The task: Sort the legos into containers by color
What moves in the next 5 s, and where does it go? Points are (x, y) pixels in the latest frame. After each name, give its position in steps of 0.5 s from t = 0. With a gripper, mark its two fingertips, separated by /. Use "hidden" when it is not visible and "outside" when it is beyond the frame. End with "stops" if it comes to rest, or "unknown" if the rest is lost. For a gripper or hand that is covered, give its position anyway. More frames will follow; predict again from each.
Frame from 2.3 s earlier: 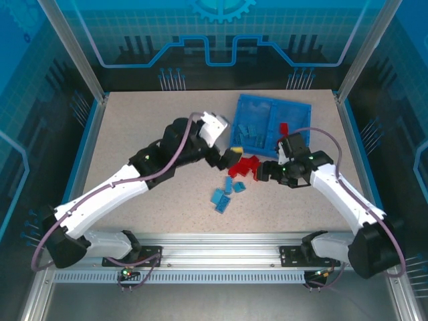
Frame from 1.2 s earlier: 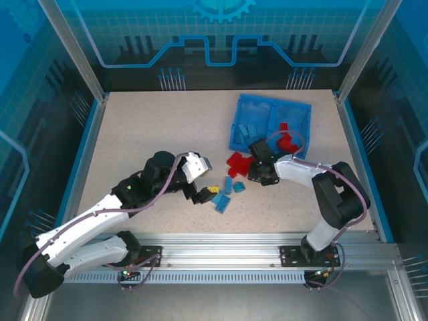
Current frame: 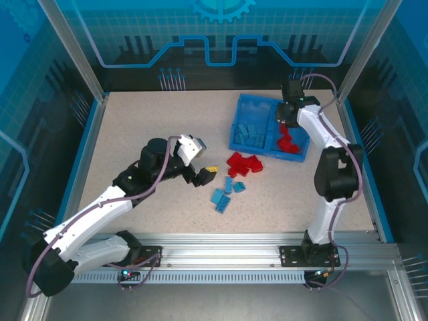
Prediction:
red lego brick: hidden (287, 130) hidden (287, 130) (287, 130) (287, 130) (287, 130) (287, 130) (287, 130) (291, 134) (295, 137)
red lego brick: (256, 167) (256, 167) (256, 167) (256, 167) (255, 167) (256, 167) (257, 167) hidden (289, 114) (288, 122) (288, 127)
red lego brick: (284, 128) (284, 128) hidden (284, 128) (284, 128) (284, 128) (284, 128) (284, 128) (284, 128) (280, 132) (277, 136)
robot's left gripper: (201, 146)/(217, 167) (199, 145)/(215, 166) (197, 146)/(213, 166) (195, 150)/(211, 170) (192, 151)/(209, 171) (190, 151)/(208, 171) (191, 151)/(208, 171) (193, 152)/(209, 172) (190, 154)/(208, 173) (197, 153)/(215, 168) (216, 166)/(231, 174)
robot's right gripper: (283, 118)/(287, 120) (280, 115)/(293, 120) (268, 129)/(286, 134) (255, 167)/(271, 172) (248, 165)/(262, 164) (250, 167)/(262, 166) (255, 166)/(264, 165) (286, 112)/(296, 116) (284, 112)/(294, 116) (285, 114)/(303, 121) (285, 133)/(304, 143)

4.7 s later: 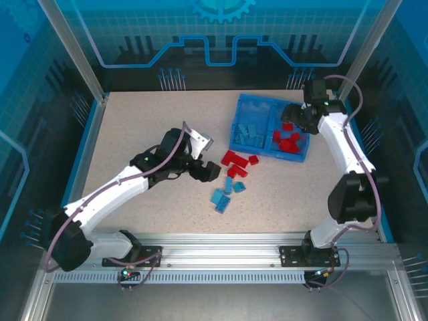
long blue lego brick: (228, 185) (228, 185) (225, 184) (224, 172) hidden (249, 136) hidden hidden hidden hidden hidden
robot's left gripper: (202, 157)/(219, 169) (219, 177)/(233, 183) (223, 182)/(231, 185) (221, 179)/(225, 181) (242, 117)/(248, 118) (251, 124)/(256, 124) (246, 117)/(258, 119) (198, 126)/(214, 137) (176, 157)/(192, 183) (181, 154)/(196, 180) (181, 157)/(196, 182)
robot's right gripper: (287, 118)/(305, 125) (285, 147)/(304, 158) (286, 150)/(305, 161) (271, 157)/(291, 167) (272, 152)/(291, 163) (272, 146)/(292, 157) (271, 155)/(291, 165) (240, 177)/(261, 183) (234, 172)/(249, 170) (239, 174)/(249, 169) (237, 174)/(246, 169)

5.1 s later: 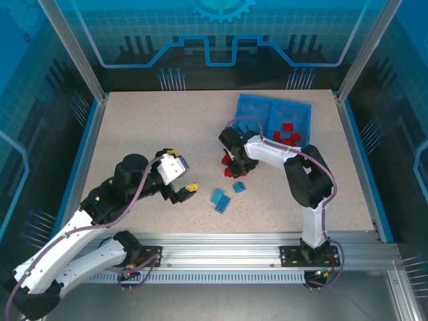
long red lego brick: (239, 171) hidden hidden hidden (288, 122) hidden (286, 121) (286, 121) (286, 119) (286, 118) hidden
small red lego brick: (229, 173) (214, 170) (209, 169) stops
robot's left gripper: (182, 157)/(196, 183) (182, 159)/(197, 184) (184, 158)/(198, 184) (188, 156)/(203, 181) (181, 153)/(199, 173) (182, 153)/(200, 173) (187, 154)/(204, 175) (183, 154)/(200, 177) stops
robot's right gripper: (237, 174)/(245, 169) (241, 177)/(247, 174) (244, 161)/(249, 159) (288, 119)/(293, 120) (287, 120)/(296, 123) (264, 143)/(276, 144) (253, 161)/(268, 171) (250, 155)/(262, 166) (249, 156)/(261, 165) (255, 162)/(262, 167) (275, 140)/(282, 146)

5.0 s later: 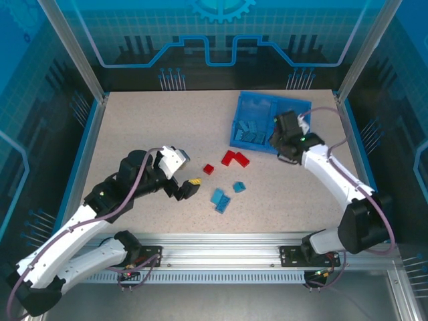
blue lego brick: (217, 196) (217, 196) (217, 196) (217, 196) (217, 196) (218, 189) (233, 158) (246, 138) (251, 128) hidden hidden
robot's left gripper: (182, 157)/(199, 179) (182, 157)/(200, 178) (184, 157)/(204, 173) (202, 180)/(219, 190) (214, 189)/(225, 195) (214, 189)/(220, 192) (236, 138)/(243, 140) (242, 127)/(250, 127) (241, 118)/(255, 118) (197, 138)/(211, 151) (179, 175)/(191, 200)
robot's right gripper: (276, 139)/(283, 144) (288, 110)/(298, 118) (284, 112)/(297, 122) (259, 150)/(280, 160) (258, 173)/(280, 183) (257, 175)/(278, 185) (255, 165)/(277, 175) (259, 159)/(280, 172) (258, 162)/(280, 174) (237, 169)/(261, 166) (232, 167)/(251, 158)

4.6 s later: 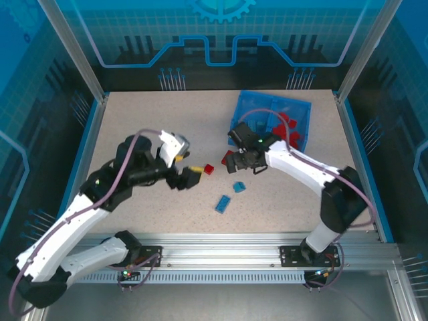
long red lego brick: hidden (241, 159) hidden hidden hidden (282, 125) hidden (282, 124) stops
robot's left gripper: (190, 153)/(203, 169) (180, 178)/(191, 204) (181, 178)/(192, 204) (182, 176)/(193, 202) (187, 173)/(196, 201) (186, 177)/(195, 205) (188, 173)/(197, 201) (188, 170)/(197, 198) (185, 172)/(194, 200) stops
robot's right gripper: (233, 166)/(257, 160) (235, 166)/(252, 158) (237, 167)/(244, 164) (246, 168)/(252, 166) (283, 124)/(290, 126) (279, 120)/(289, 123) (280, 129)/(293, 133) (231, 156)/(250, 160) (213, 157)/(232, 161) (221, 162)/(230, 164) (224, 158)/(230, 160)

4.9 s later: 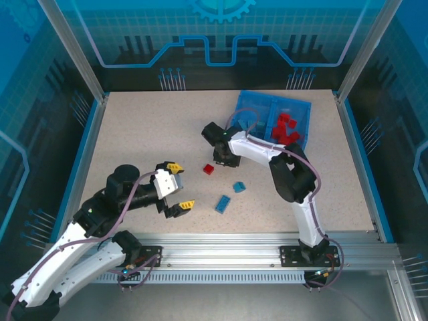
small blue lego brick: (239, 187) (239, 187) (239, 187) (239, 187) (239, 187) (239, 187) (239, 187) (240, 187) (242, 189) (247, 171) hidden
robot's left gripper: (184, 171)/(194, 200) (185, 163)/(197, 191) (187, 160)/(199, 188) (183, 160)/(197, 188) (186, 160)/(199, 187) (193, 163)/(204, 189) (226, 182)/(231, 203) (236, 183)/(242, 200) (241, 187)/(243, 194) (245, 169)/(248, 175) (250, 112)/(258, 116)
robot's right gripper: (224, 161)/(230, 162) (235, 137)/(241, 138) (286, 118)/(293, 120) (284, 126)/(295, 131) (279, 124)/(292, 129) (244, 172)/(260, 172) (265, 172)/(287, 180) (280, 184)/(300, 198) (280, 185)/(301, 199) (275, 179)/(297, 191) (272, 160)/(295, 173)

